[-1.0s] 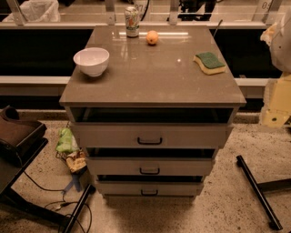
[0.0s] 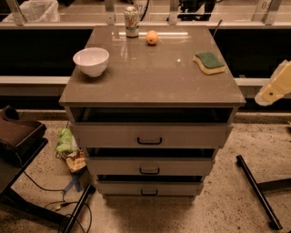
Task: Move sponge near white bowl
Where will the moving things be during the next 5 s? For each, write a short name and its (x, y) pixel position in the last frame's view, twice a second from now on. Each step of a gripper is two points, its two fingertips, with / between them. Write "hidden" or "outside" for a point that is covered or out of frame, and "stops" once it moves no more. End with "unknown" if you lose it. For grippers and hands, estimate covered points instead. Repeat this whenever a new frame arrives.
robot gripper: (261, 103)/(257, 98) (256, 89)/(254, 84) (251, 75)/(250, 71) (244, 64)/(244, 61) (231, 62)/(232, 58) (218, 60)/(221, 56) (211, 63)/(216, 58) (203, 69)/(212, 61) (195, 71)/(209, 60) (197, 68)/(207, 59) (199, 66)/(205, 60)

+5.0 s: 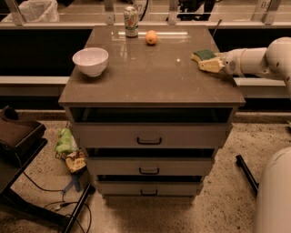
green and yellow sponge: (206, 60) (203, 54) (193, 44) (185, 35) (184, 35) (162, 31) (142, 26) (121, 28) (112, 28) (104, 37) (97, 45)
robot gripper: (199, 66)/(205, 60) (196, 61)/(201, 55) (188, 51)/(193, 45) (181, 43)/(185, 37) (180, 43)/(184, 37) (158, 39)/(162, 32) (140, 35)/(143, 28) (121, 37)/(123, 30) (112, 37)/(114, 30) (105, 44)/(106, 37) (98, 51)/(98, 44)

